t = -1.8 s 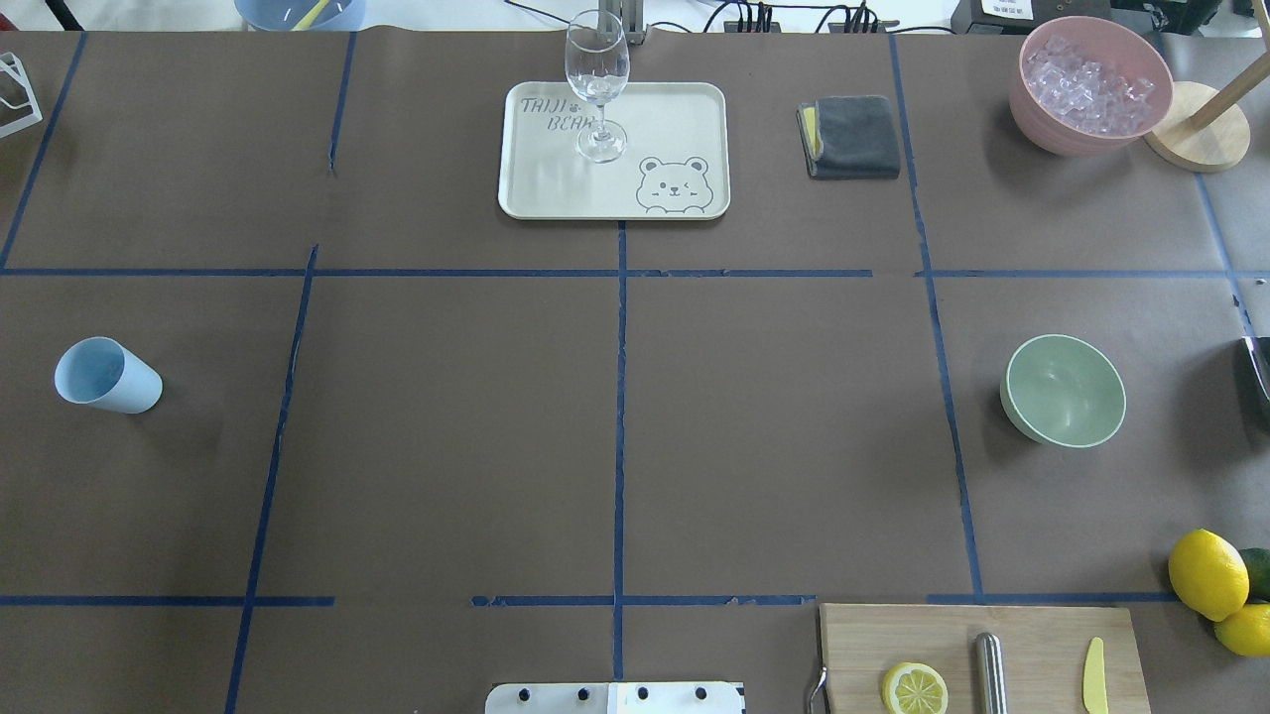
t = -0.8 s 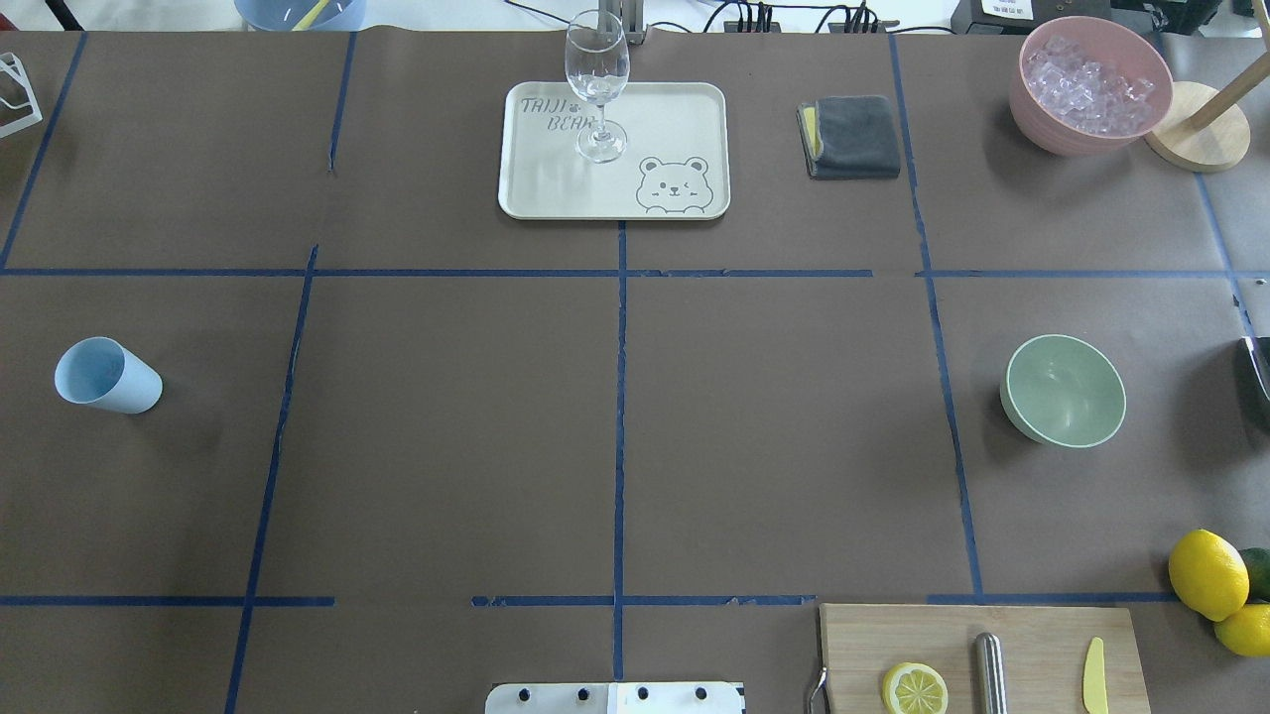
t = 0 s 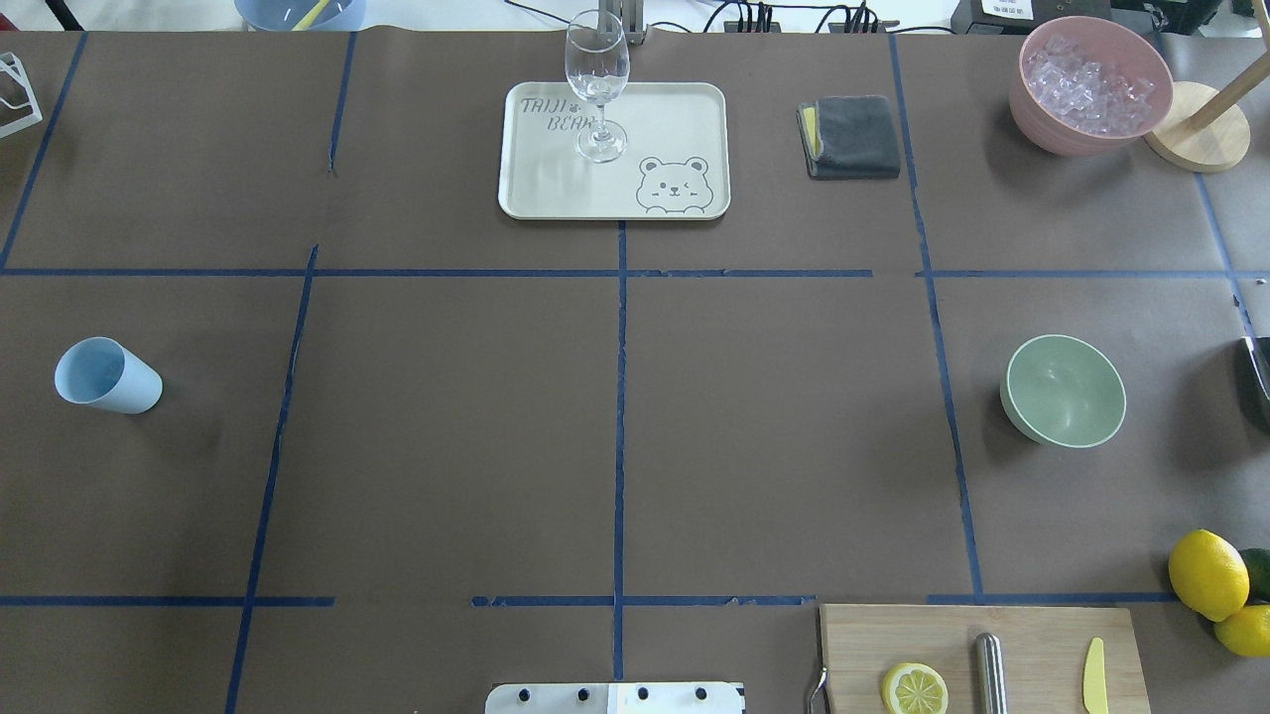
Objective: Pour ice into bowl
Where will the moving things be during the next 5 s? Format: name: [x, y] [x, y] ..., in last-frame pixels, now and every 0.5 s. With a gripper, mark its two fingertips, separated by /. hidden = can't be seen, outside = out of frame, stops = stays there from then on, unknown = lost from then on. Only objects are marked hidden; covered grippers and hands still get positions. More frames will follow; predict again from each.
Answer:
green bowl: [1064, 391] [1064, 391] [1064, 391] [1041, 377] [937, 340] [742, 303] [565, 333] [469, 382] stops
robot's right gripper: outside [1137, 350]/[1187, 324] [1051, 363]/[1102, 342] [1053, 358]/[1061, 355] [987, 325]/[989, 325] [778, 298]/[781, 298] [604, 325]/[608, 325] [515, 377]/[521, 376] [476, 366]/[531, 365] [557, 271]/[637, 271] [834, 179]/[906, 160]

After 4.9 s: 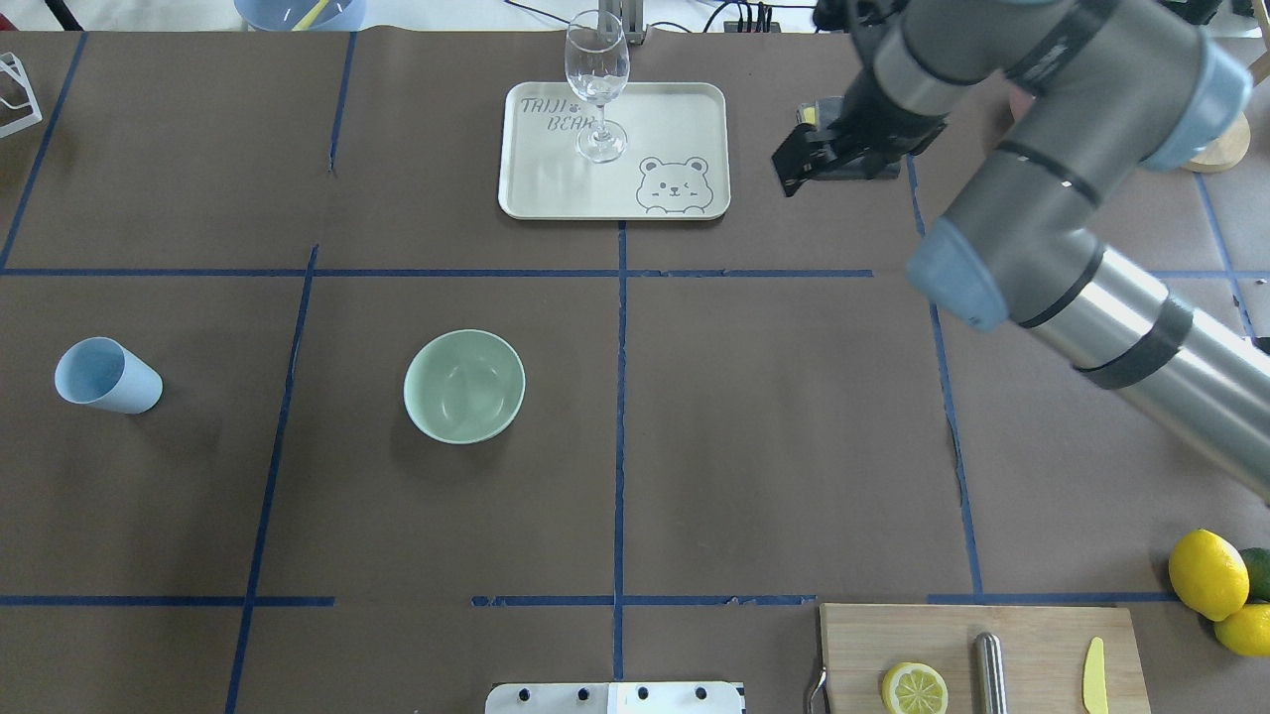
robot's left gripper: outside outside outside outside/[4, 288] outside outside/[23, 337] outside/[77, 369] [36, 389]/[115, 397] [57, 393]/[134, 401] [52, 393]/[130, 401] [59, 384]/[136, 391]
robot's right gripper: [798, 188]/[871, 172] [1126, 152]/[1187, 120] outside outside outside stops

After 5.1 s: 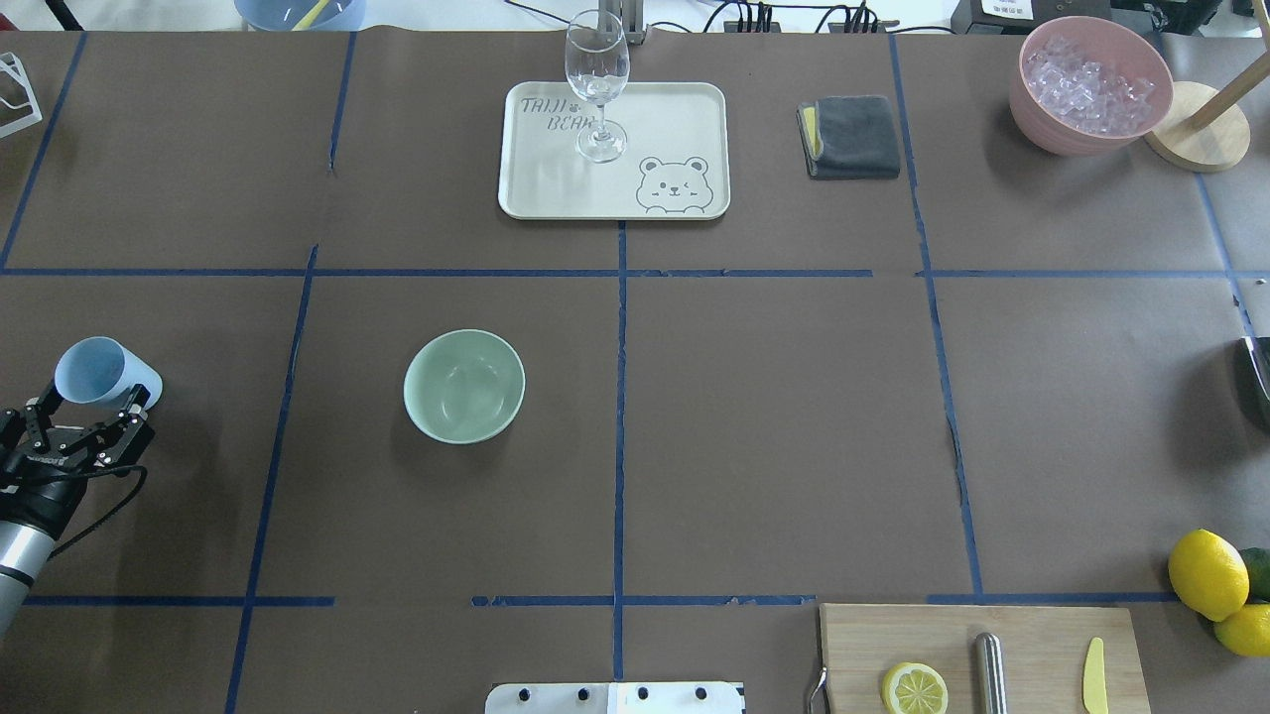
light blue cup: [107, 375] [106, 372] [106, 368] [117, 364] [140, 359] [197, 351] [276, 340] [346, 331] [354, 331] [381, 329] [379, 330]
robot's left gripper: [60, 382]/[137, 388] [73, 363]/[148, 366] [70, 356]/[146, 358] [83, 357]/[157, 360] [116, 354]/[169, 356] [200, 327]/[254, 341] [292, 306]/[348, 329] [320, 303]/[371, 336] [332, 291]/[372, 328] [363, 288]/[387, 324] [368, 288]/[380, 323]

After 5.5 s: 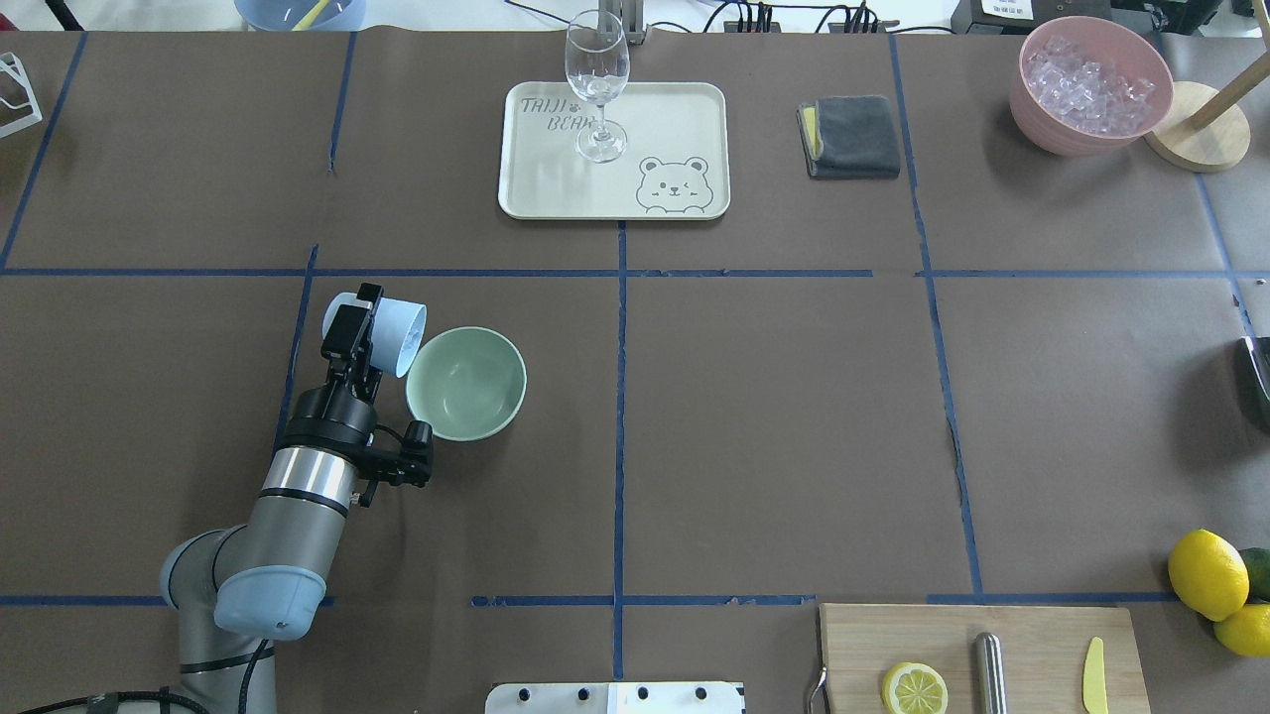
light blue cup: [375, 331] [375, 333] [377, 333] [378, 336] [373, 334] [371, 343] [385, 381] [393, 409] [353, 412] [236, 425] [121, 423]
clear ice cubes: hidden [441, 373] [459, 385] [472, 393] stops
robot's left gripper: [371, 289]/[375, 322] [372, 292]/[374, 324] [375, 291]/[371, 322] [378, 295]/[374, 325] [375, 293]/[373, 323] [346, 288]/[369, 321] [363, 334]/[418, 370] [401, 380]/[460, 404] [374, 382]/[431, 403] [279, 395]/[331, 416] [132, 399]/[175, 437]

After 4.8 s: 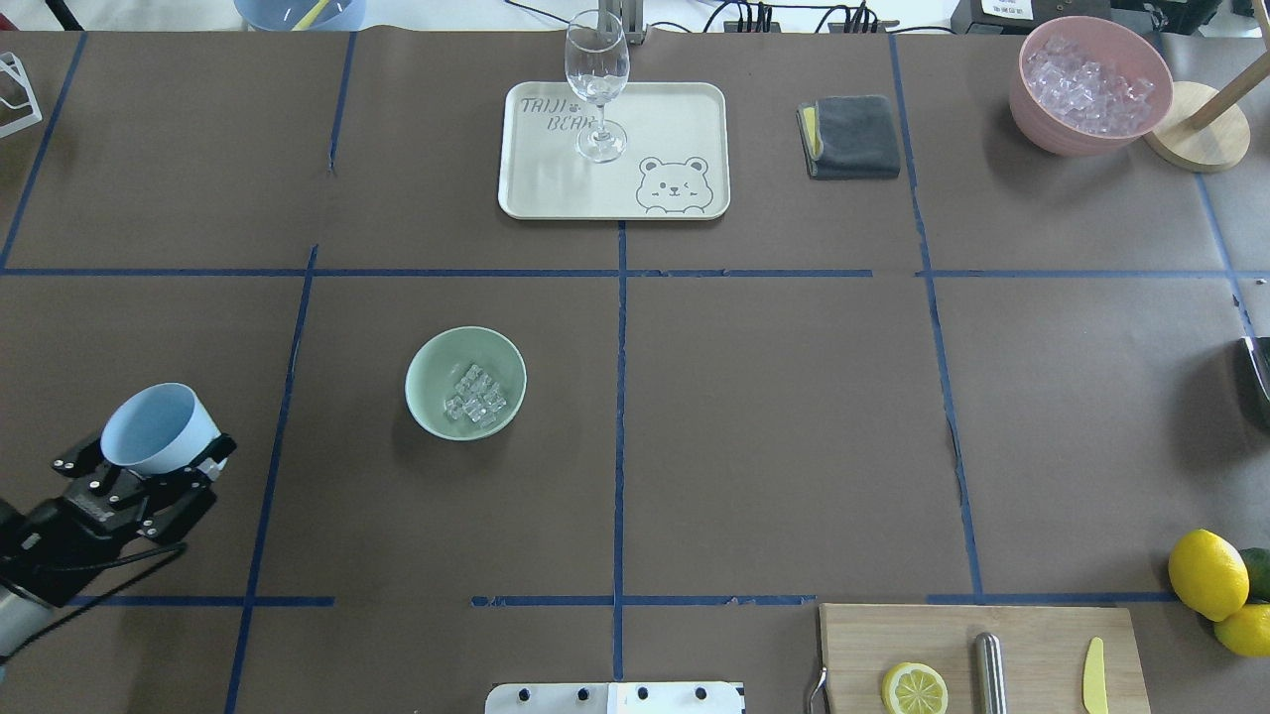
light blue cup: [165, 432] [70, 408] [58, 381] [36, 355] [48, 348] [73, 350] [99, 351] [111, 357] stops
robot's left gripper: [186, 406]/[232, 435] [92, 380]/[134, 422] [75, 370]/[121, 385] [36, 347]/[89, 347] [44, 342]/[99, 341] [78, 345]/[131, 344] [100, 345]/[153, 345] [93, 350]/[159, 350] [85, 351]/[159, 351] [68, 338]/[142, 336] [60, 330]/[136, 329]

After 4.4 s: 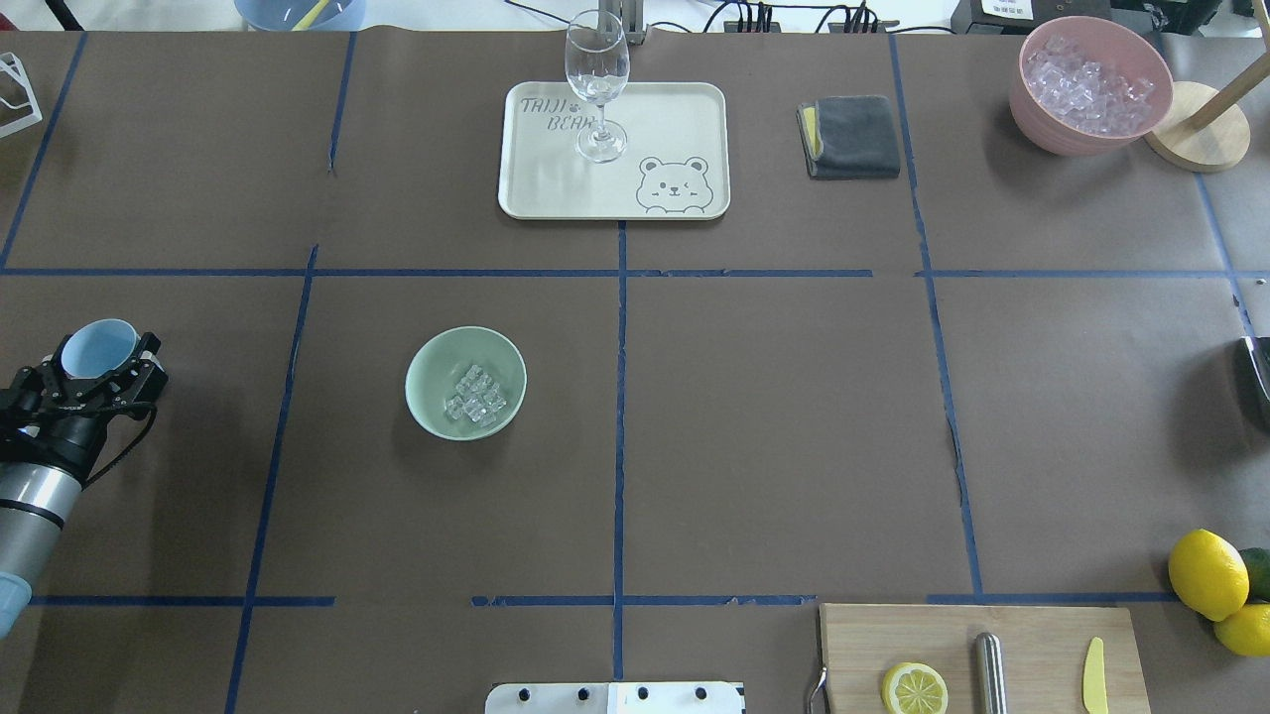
robot's left gripper: [72, 340]/[146, 338] [60, 331]/[136, 330] [63, 318]/[141, 323] [29, 252]/[111, 271] outside/[8, 218] outside outside outside outside outside outside
robot's right gripper: outside outside outside outside outside outside [1170, 211]/[1233, 196] [935, 256]/[1001, 244] [699, 325]/[781, 316] [564, 349]/[651, 345] [486, 362]/[560, 361]

